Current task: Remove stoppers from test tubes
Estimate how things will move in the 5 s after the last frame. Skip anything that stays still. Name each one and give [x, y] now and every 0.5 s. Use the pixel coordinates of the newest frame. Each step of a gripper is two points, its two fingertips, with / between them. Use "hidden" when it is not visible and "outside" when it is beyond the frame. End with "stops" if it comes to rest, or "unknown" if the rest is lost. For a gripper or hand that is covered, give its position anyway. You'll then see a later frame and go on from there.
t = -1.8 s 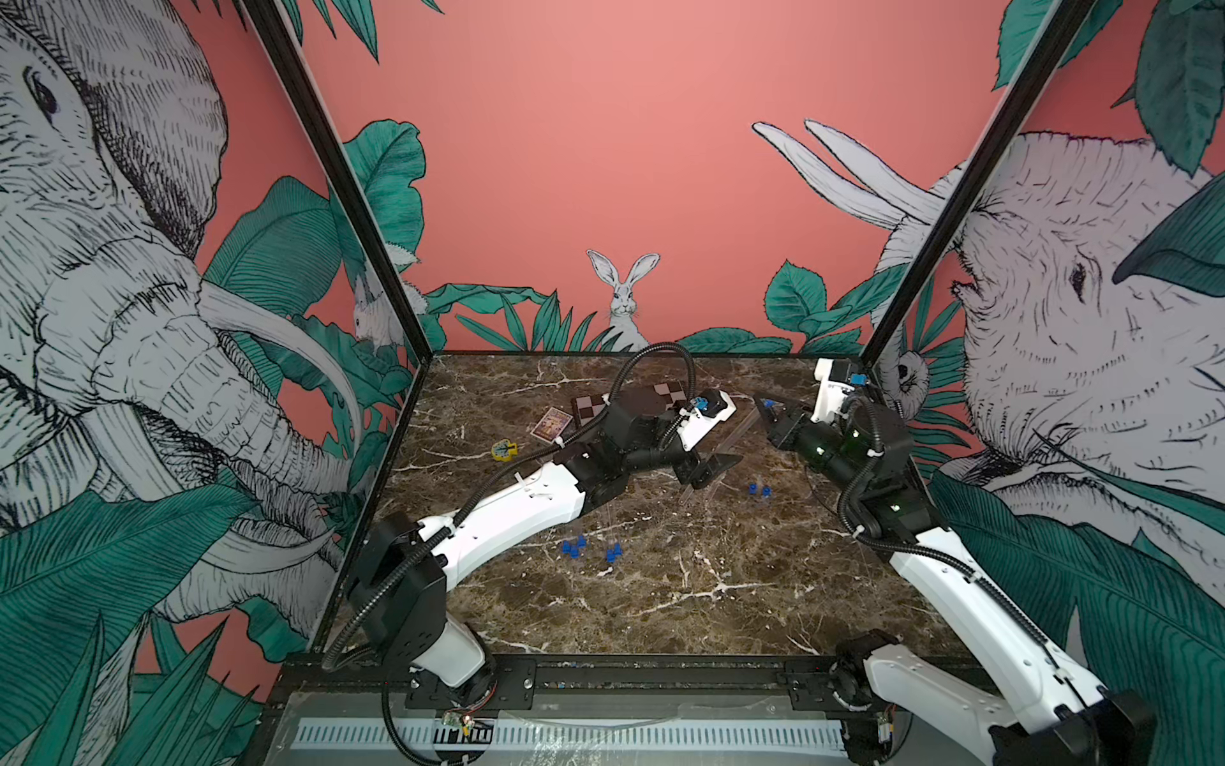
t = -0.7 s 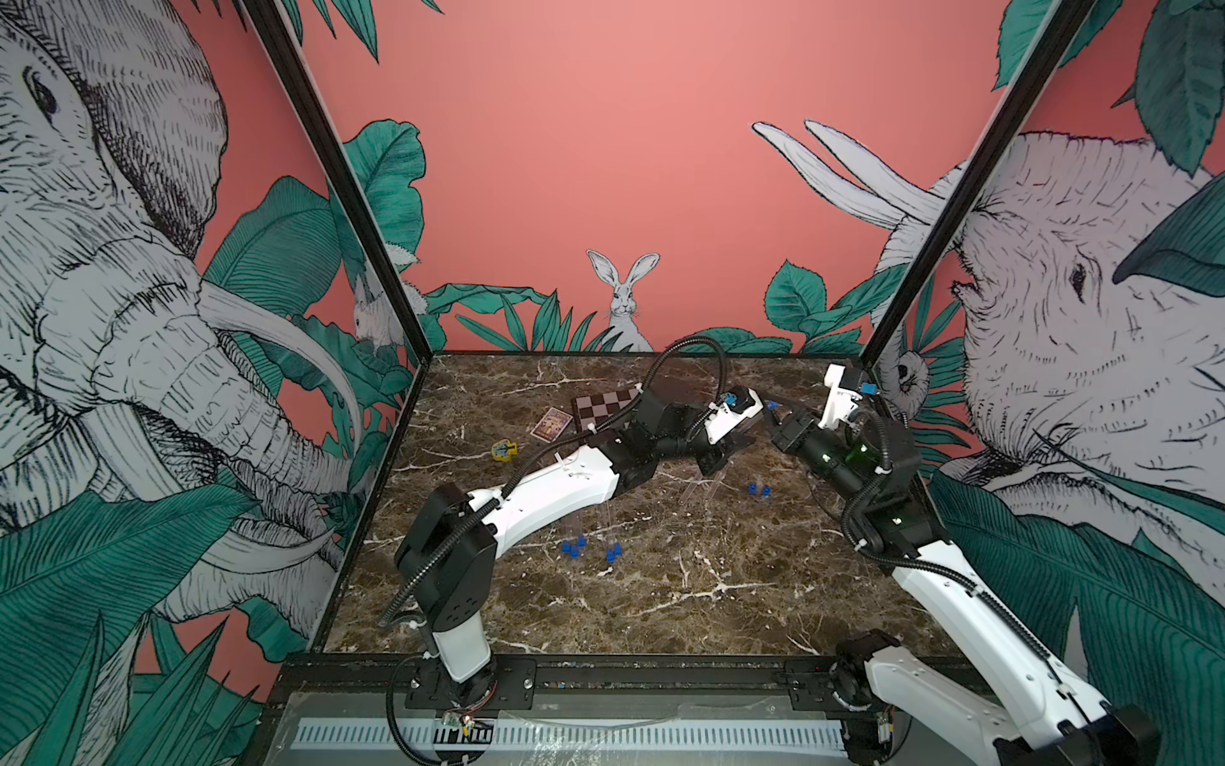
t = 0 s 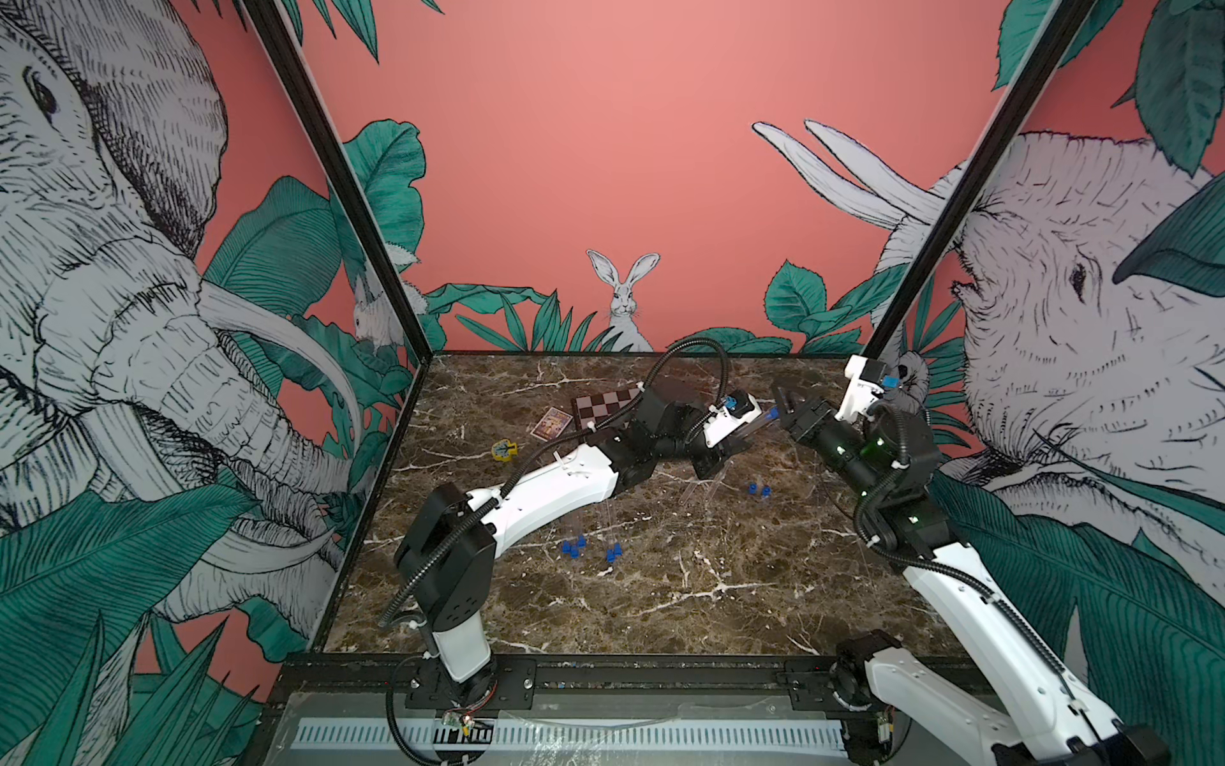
clear test tube: [743, 435] [735, 433] [735, 433] [735, 433] [733, 435] [730, 438] [723, 443] [711, 447] [703, 451] [699, 454] [698, 462]
blue stopper: [773, 414] hidden hidden hidden hidden [777, 410] [790, 410] hidden hidden [766, 492] [766, 492]
left gripper: [741, 440]/[733, 433] [733, 442]/[725, 435] [733, 442]/[725, 435] [733, 442]/[725, 435] [731, 444]/[723, 437] [728, 447]/[720, 440] [721, 453]/[713, 445] [709, 458]/[701, 451] [701, 460]/[694, 454] [697, 462]/[689, 456] [697, 468]/[689, 463]
right gripper: [779, 389]/[777, 421] [754, 393]/[758, 412] [754, 394]/[758, 410] [754, 393]/[758, 410] [765, 397]/[766, 413] [777, 400]/[777, 416] [789, 411]/[788, 427] [780, 465]/[776, 476] [776, 481]/[772, 492] [772, 488]/[768, 502] [779, 478]/[773, 495]

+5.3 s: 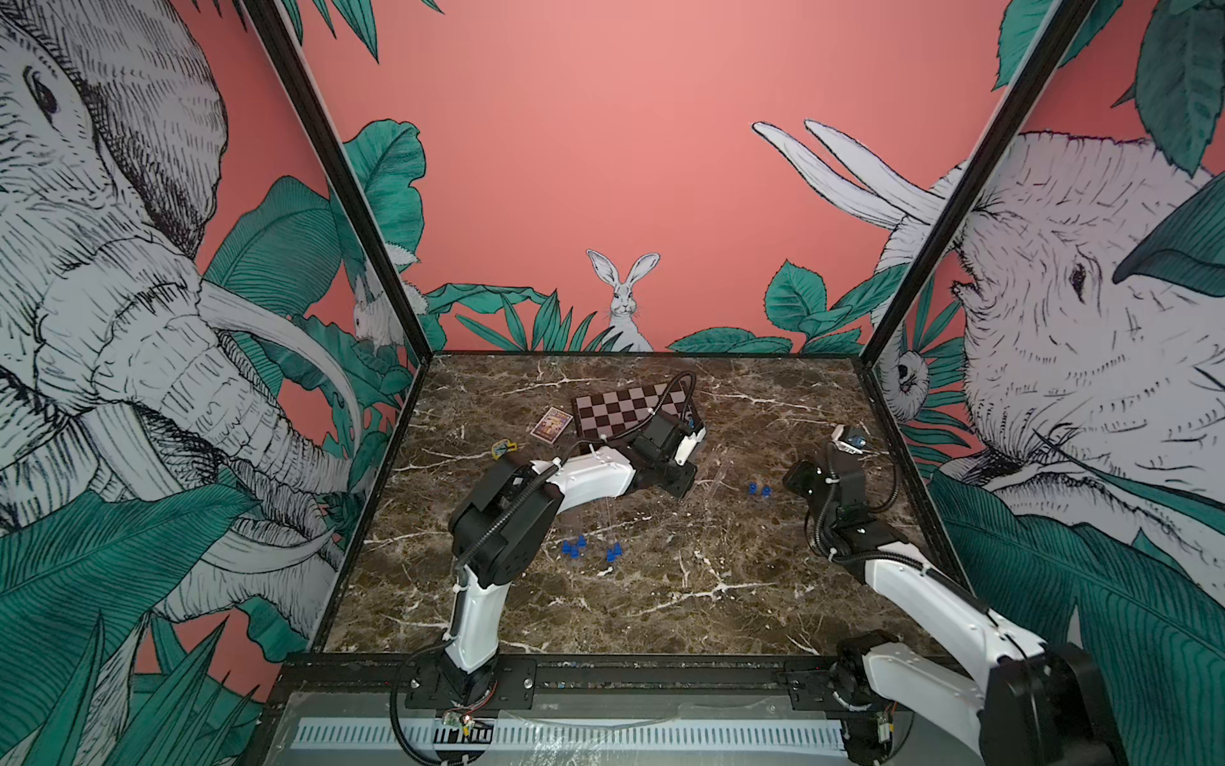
left gripper: [697, 479]/[689, 473] [695, 484]/[686, 480] [697, 486]/[681, 484] [699, 484]/[680, 484] [703, 481]/[682, 481] [710, 473]/[689, 473] [676, 429]/[656, 427] [639, 469]/[618, 467] [598, 489]/[575, 487] [575, 495]/[552, 493] [566, 495]/[543, 493]
right gripper: [790, 469]/[785, 484] [804, 469]/[797, 484] [810, 469]/[802, 484] [809, 469]/[801, 485] [805, 469]/[798, 486] [804, 469]/[796, 486] [802, 465]/[794, 484] [794, 462]/[787, 484] [725, 468]/[725, 494] [640, 489]/[650, 514] [597, 506]/[613, 526]

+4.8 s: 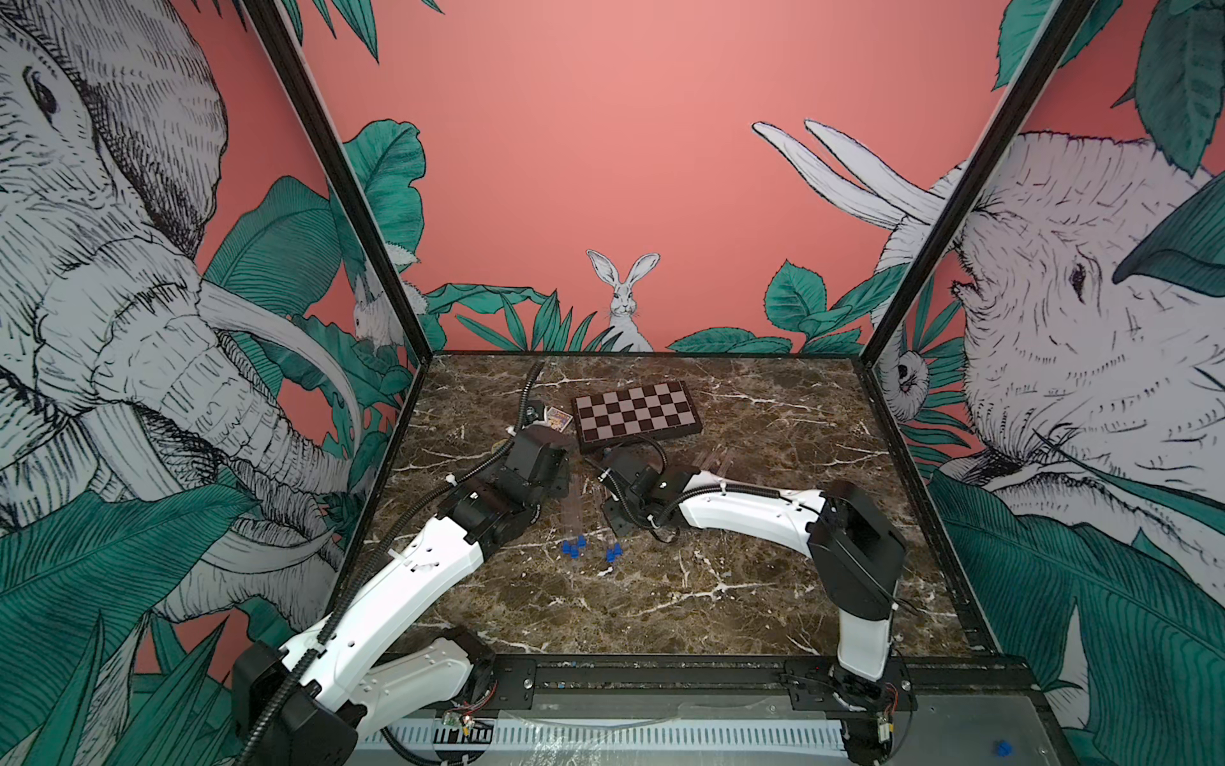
clear test tube: [607, 525] [607, 525] [607, 524] [607, 522] [610, 519] [616, 518] [629, 514] [665, 478] [681, 463] stops
blue stopper: [616, 550] [616, 550] [617, 549] [619, 548] [626, 548] [633, 546] [645, 544] [676, 513] [692, 499] stops
left gripper: [567, 494]/[544, 492] [565, 495]/[542, 493] [565, 496]/[542, 494] [565, 496]/[542, 494] [565, 496]/[542, 494] [566, 497]/[543, 495] [571, 498]/[548, 496] [584, 491]/[565, 485] [621, 490]/[607, 472] [650, 482]/[637, 460] [661, 488]/[648, 464]
right gripper: [599, 504]/[614, 527] [594, 509]/[612, 525] [596, 513]/[609, 521] [598, 515]/[609, 518] [602, 515]/[611, 516] [609, 514]/[618, 514] [622, 512]/[633, 510] [661, 482]/[670, 485] [679, 470]/[686, 477] stops

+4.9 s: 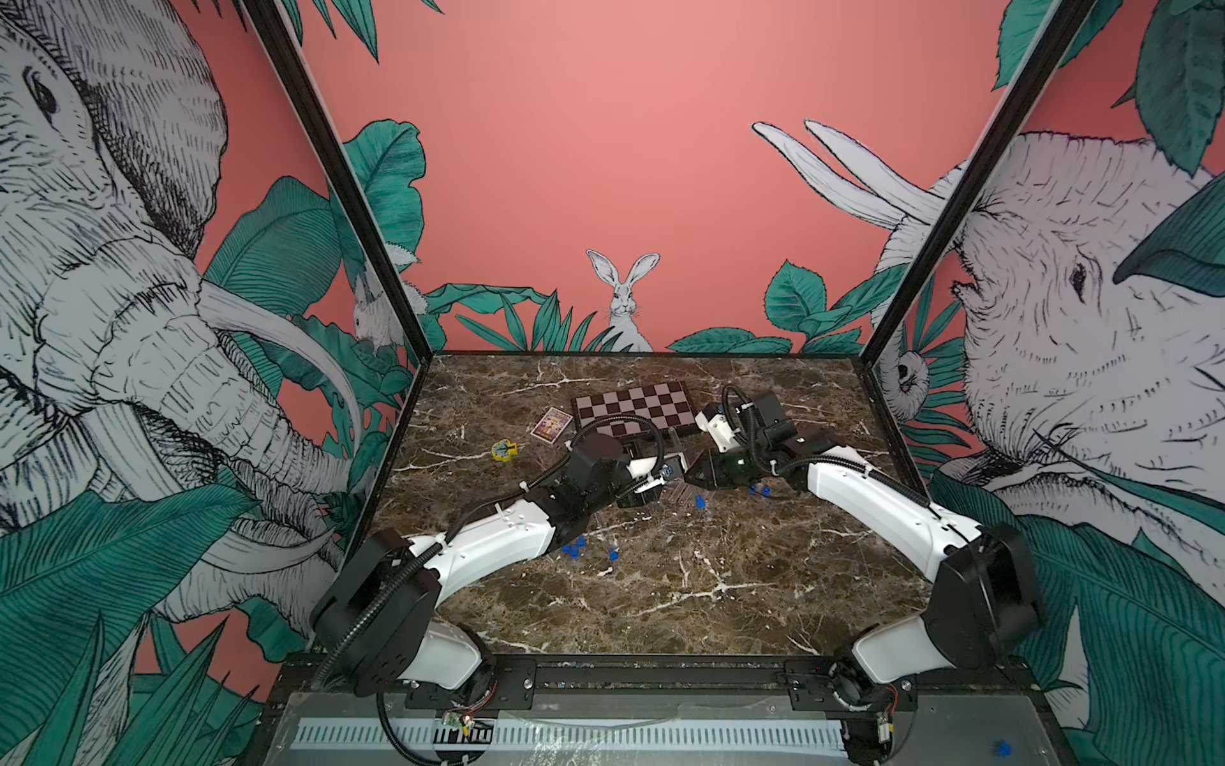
clear test tube: [687, 467] [687, 468] [689, 472] [691, 473] [684, 478] [678, 483] [676, 494] stops
blue stopper: [699, 504] [698, 505] [700, 508] [705, 508] [705, 511] [702, 511] [704, 523] [701, 530] [705, 527] [708, 523] [710, 515]
left gripper: [660, 488]/[647, 465] [667, 484]/[652, 459] [670, 481]/[658, 454] [675, 478]/[665, 448] [669, 482]/[652, 455] [662, 481]/[645, 452] [662, 486]/[641, 460] [660, 490]/[641, 467] [662, 492]/[650, 478] [662, 492]/[656, 483] [664, 494]/[661, 485]
right gripper: [685, 471]/[691, 479] [685, 472]/[691, 480] [687, 474]/[692, 482] [689, 473]/[694, 481] [684, 478]/[690, 486] [683, 481]/[689, 490] [683, 490]/[689, 500] [681, 500]/[689, 511] [681, 497]/[693, 514] [681, 494]/[697, 514] [706, 468]/[722, 489]

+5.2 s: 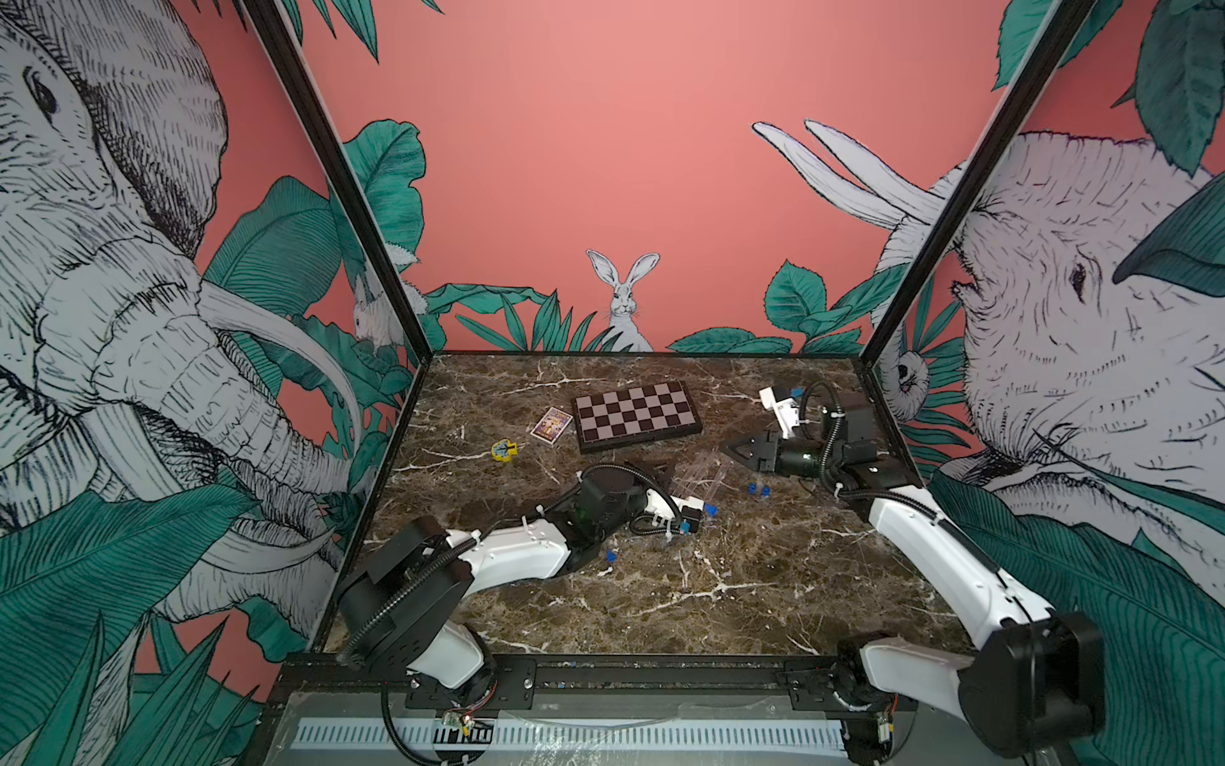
clear test tube: [676, 496] [704, 451] [712, 424] [712, 421] [712, 421] [712, 421] [714, 423] [719, 425] [724, 424] stops
blue stopper: [710, 509] [737, 437] [740, 394] [737, 389] [737, 391] [737, 391] [741, 393] [746, 394] [753, 395] [760, 397] [763, 400]
left gripper: [666, 496]/[664, 486] [698, 459]/[692, 451] [708, 437]/[699, 430] [708, 435]/[699, 427] [708, 435]/[699, 427] [708, 435]/[699, 427] [710, 437]/[701, 429] [715, 438]/[705, 430] [719, 437]/[710, 429] stops
right gripper: [727, 446]/[743, 467] [764, 416]/[780, 452] [764, 411]/[779, 447] [734, 421]/[752, 452] [723, 417]/[740, 446] [720, 413]/[735, 440] [724, 410]/[733, 429] [731, 409]/[737, 425] [738, 408]/[743, 423] [744, 408]/[749, 423] [750, 407]/[754, 422]

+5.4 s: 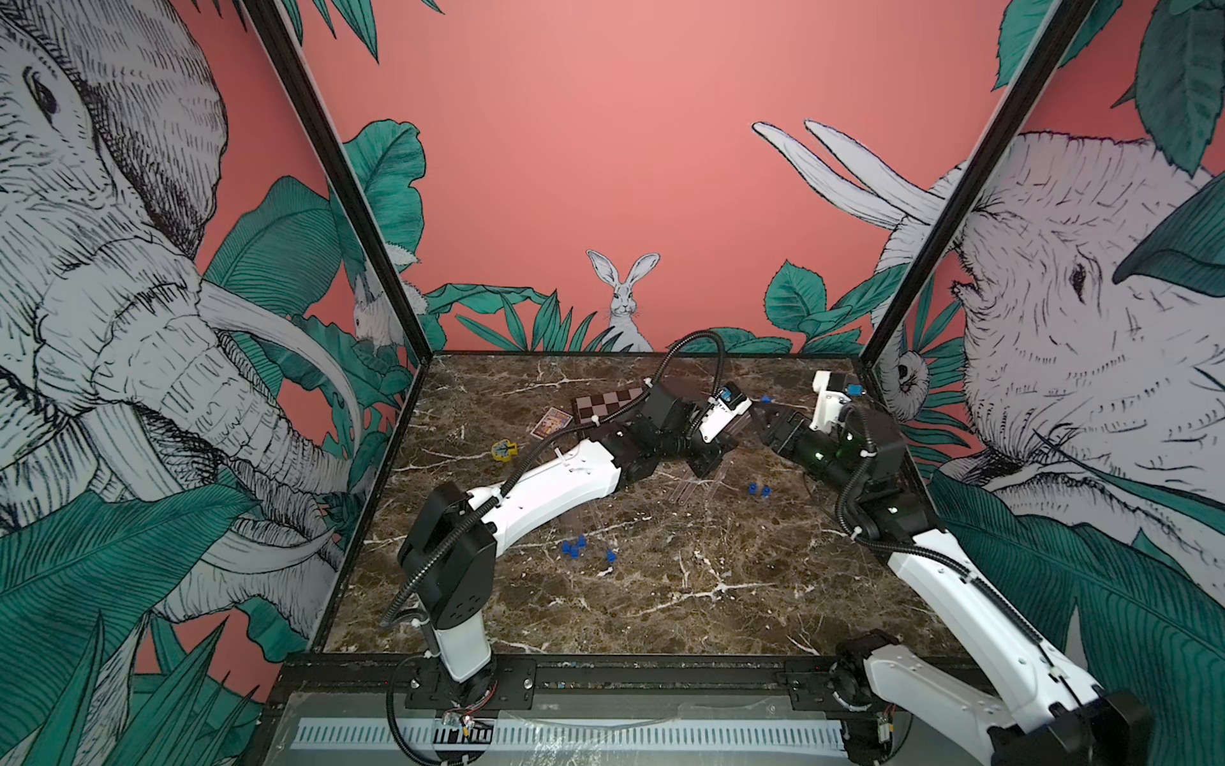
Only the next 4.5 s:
right gripper: [754, 406]/[758, 421] [765, 381]/[774, 412] [760, 397]/[772, 417] stops

